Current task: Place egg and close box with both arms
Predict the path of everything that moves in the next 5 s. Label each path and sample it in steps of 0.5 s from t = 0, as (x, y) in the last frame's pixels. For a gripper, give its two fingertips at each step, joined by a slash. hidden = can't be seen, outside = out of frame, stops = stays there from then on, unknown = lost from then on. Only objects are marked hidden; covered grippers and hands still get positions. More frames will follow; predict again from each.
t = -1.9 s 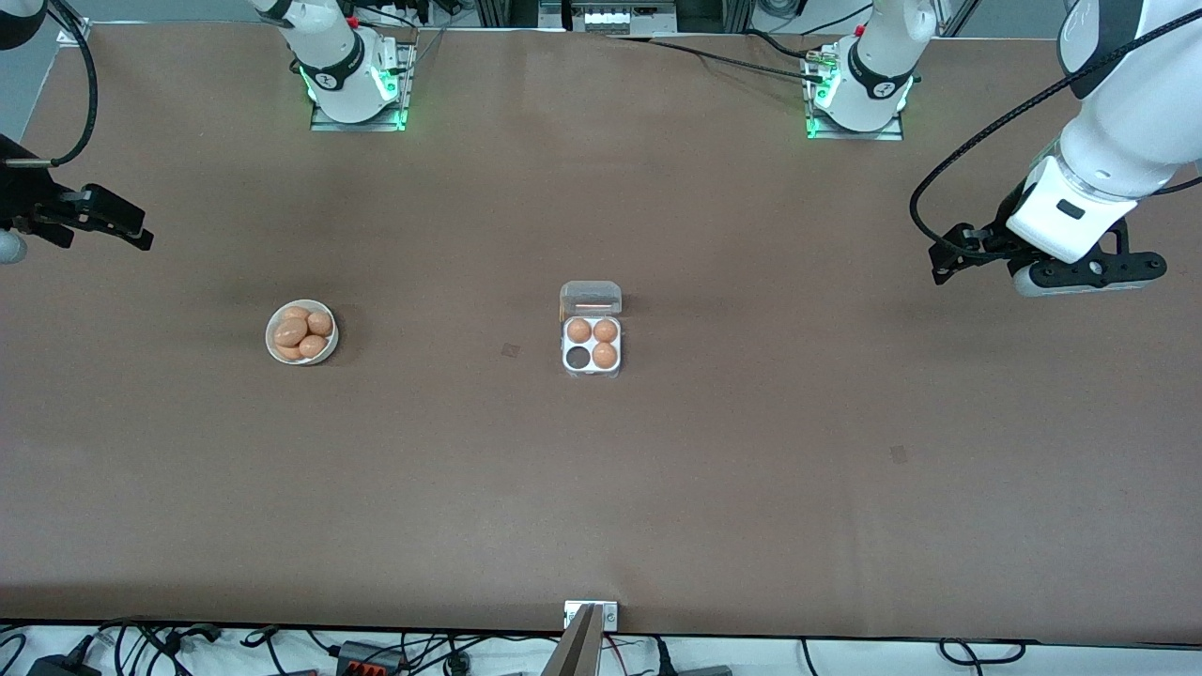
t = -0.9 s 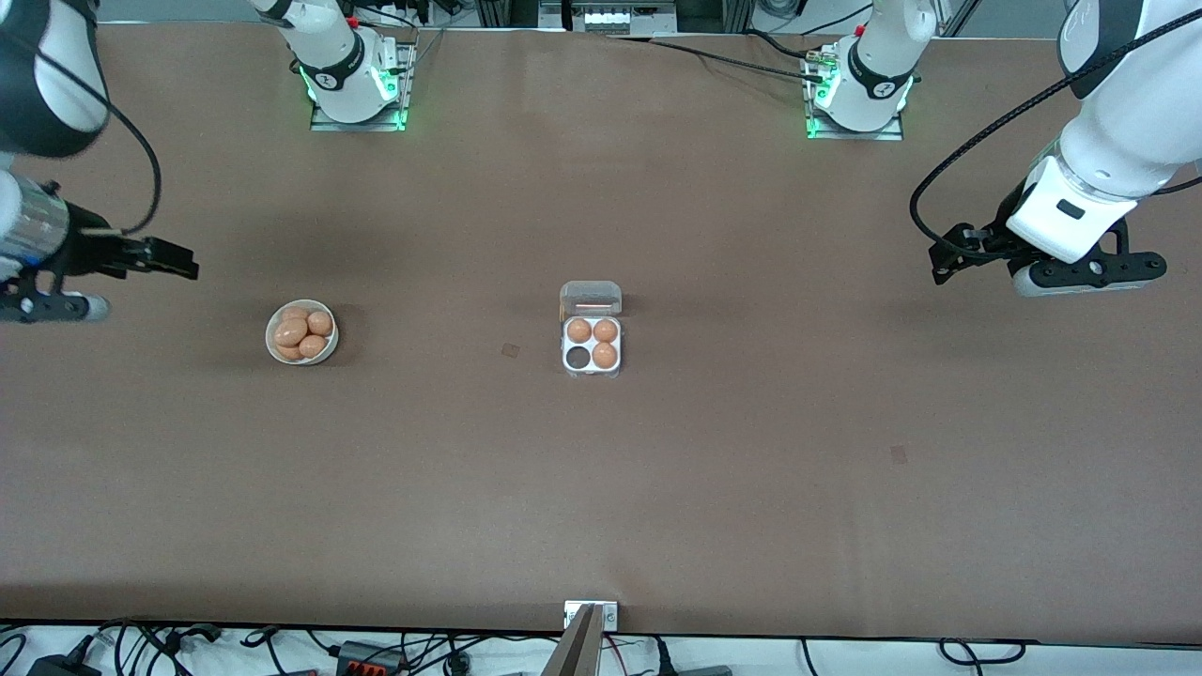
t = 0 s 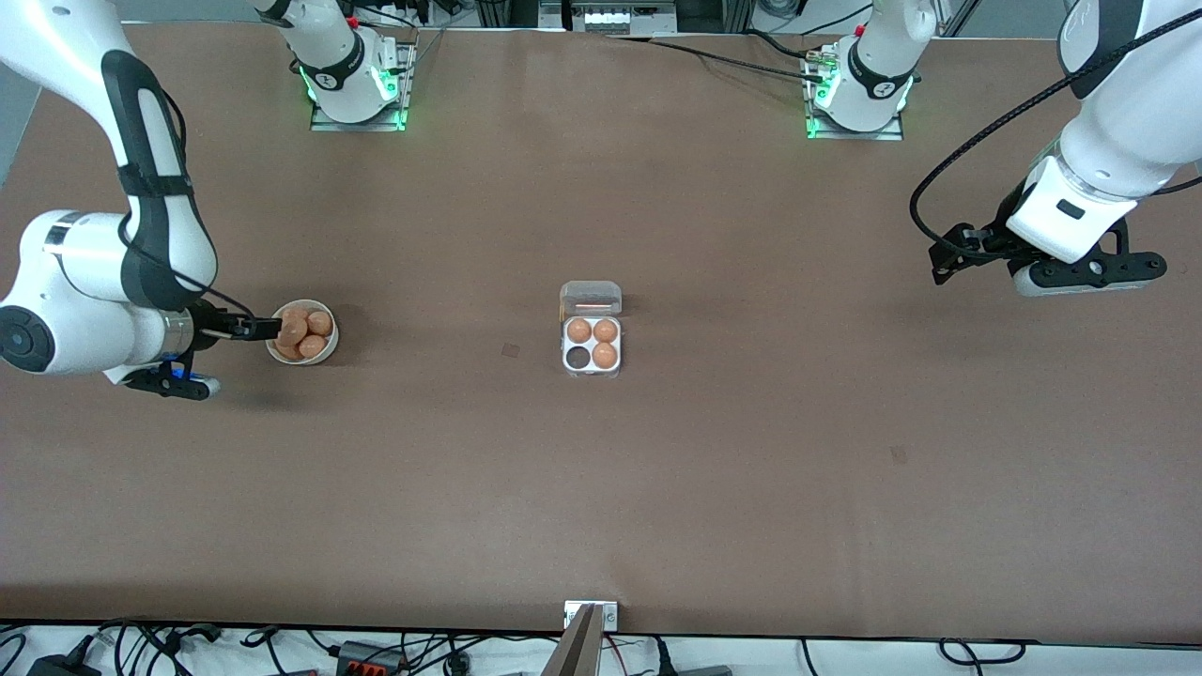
brown egg: (291, 330) (291, 330) (291, 330) (291, 330) (291, 330) (291, 330) (288, 330) (359, 342) (442, 356) (524, 369) (545, 365)
robot's left gripper: (938, 279)/(1008, 273) (935, 275)/(1005, 270) (932, 273)/(1002, 267) (936, 275)/(990, 271) (939, 276)/(986, 272) (954, 276)/(970, 275) stops
robot's right gripper: (226, 314)/(276, 324) (246, 316)/(282, 334) (258, 318)/(291, 338) (267, 320)/(293, 337) (267, 320)/(294, 337) (273, 321)/(297, 336) (281, 325)/(298, 334) (273, 345)/(295, 346) (433, 368)/(460, 359) (509, 375)/(535, 368) (553, 358)/(578, 353)

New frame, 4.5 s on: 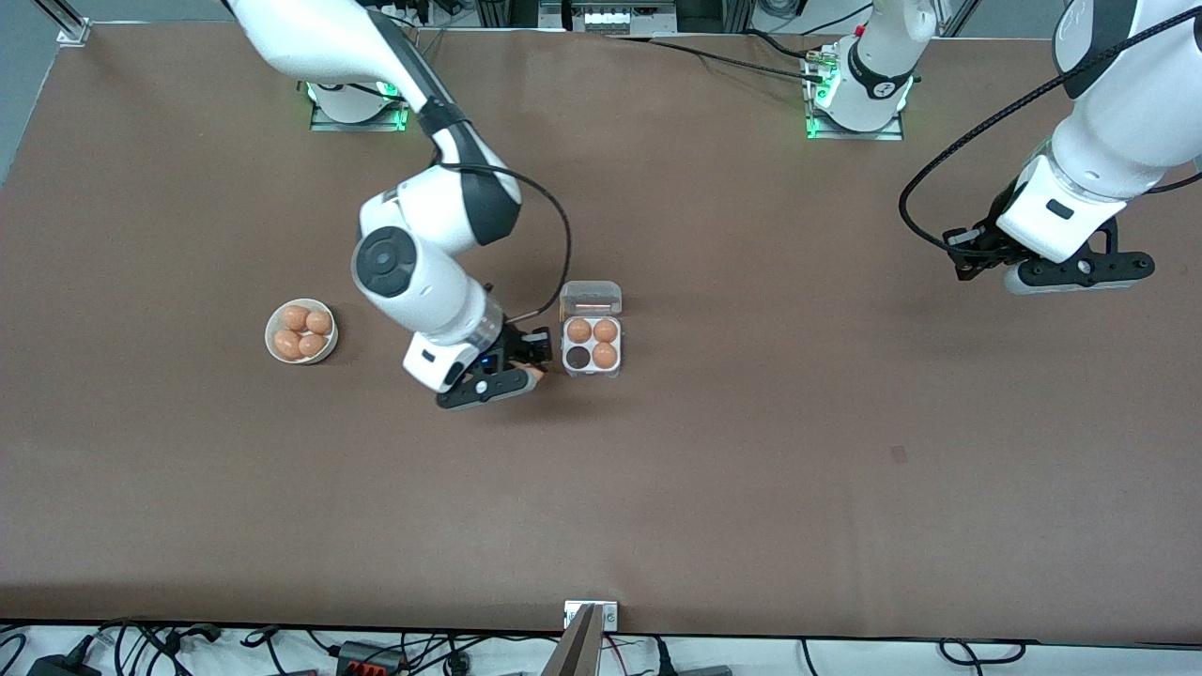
brown egg: (530, 370) (546, 365) (563, 360) (579, 355) stops
robot's left gripper: (959, 275)/(963, 275) (959, 274)/(962, 273) (963, 273)/(964, 273) (962, 273)/(964, 273) (962, 271)/(963, 271) (960, 265)/(961, 265) (958, 266)/(959, 266) (892, 238)/(892, 238) (761, 240)/(761, 240) (642, 256)/(642, 257) (620, 249)/(620, 249)
robot's right gripper: (514, 375)/(540, 368) (554, 358)/(579, 352) (557, 359)/(581, 353) (561, 358)/(585, 353) (550, 360)/(591, 352) (479, 364)/(537, 355) (329, 349)/(396, 350) (232, 355)/(298, 364) (108, 328)/(174, 336) (59, 296)/(131, 301) (76, 276)/(148, 280)

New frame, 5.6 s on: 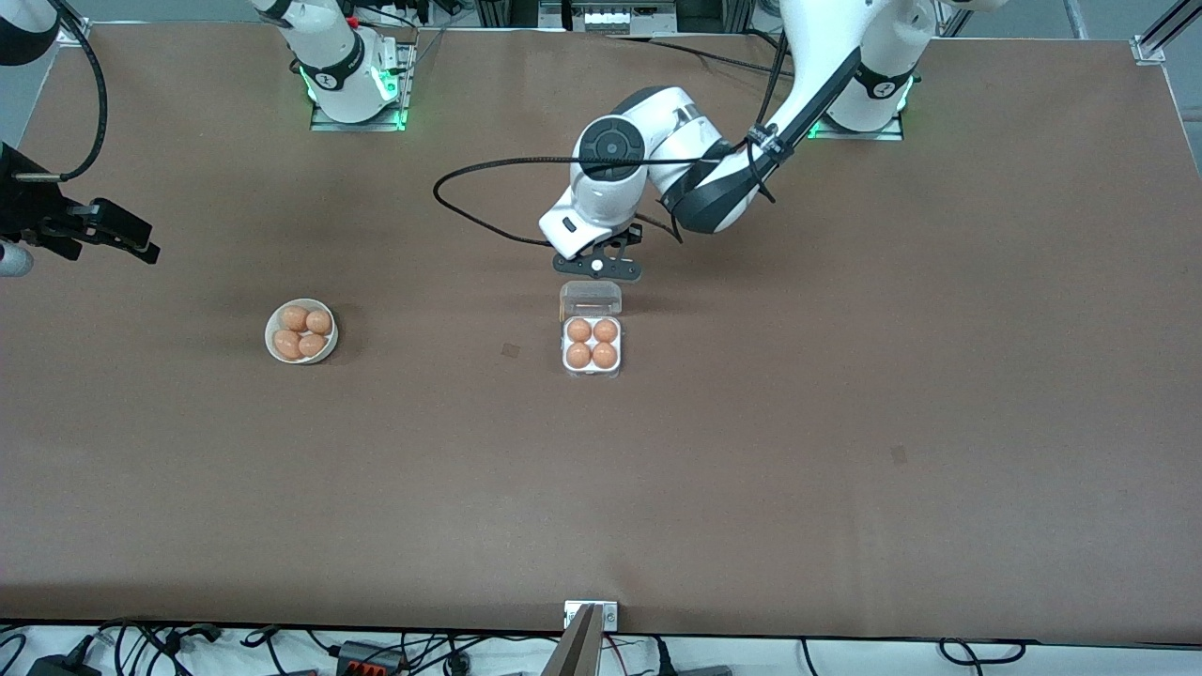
robot's left gripper: (596, 245)/(596, 246) (599, 251)/(599, 251) (602, 267)/(602, 267) (591, 286)/(592, 286) (598, 318)/(598, 318) (654, 320)/(654, 319) (808, 334)/(808, 334) (939, 326)/(939, 326) (981, 323)/(983, 323) (968, 321)/(990, 320) (959, 318)/(1030, 316)
robot's right gripper: (80, 253)/(151, 257) (87, 239)/(157, 242) (93, 240)/(164, 242) (90, 245)/(162, 247) (87, 243)/(159, 245) (88, 243)/(160, 245) (91, 243)/(163, 244) (93, 243)/(164, 245) (94, 241)/(165, 243) (98, 236)/(169, 238) (100, 230)/(170, 232)

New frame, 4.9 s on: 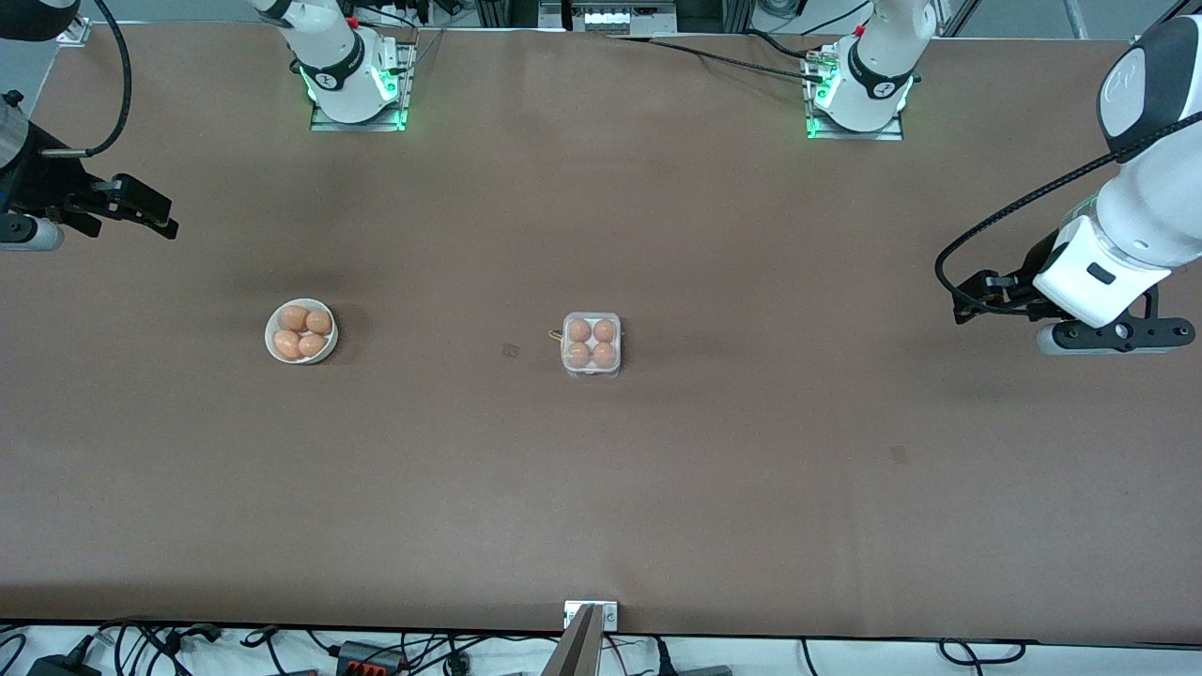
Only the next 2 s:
robot's left gripper: (959, 318)/(1025, 316) (956, 290)/(1031, 288) (947, 272)/(1023, 270) (944, 267)/(1019, 264) (930, 264)/(1005, 263)

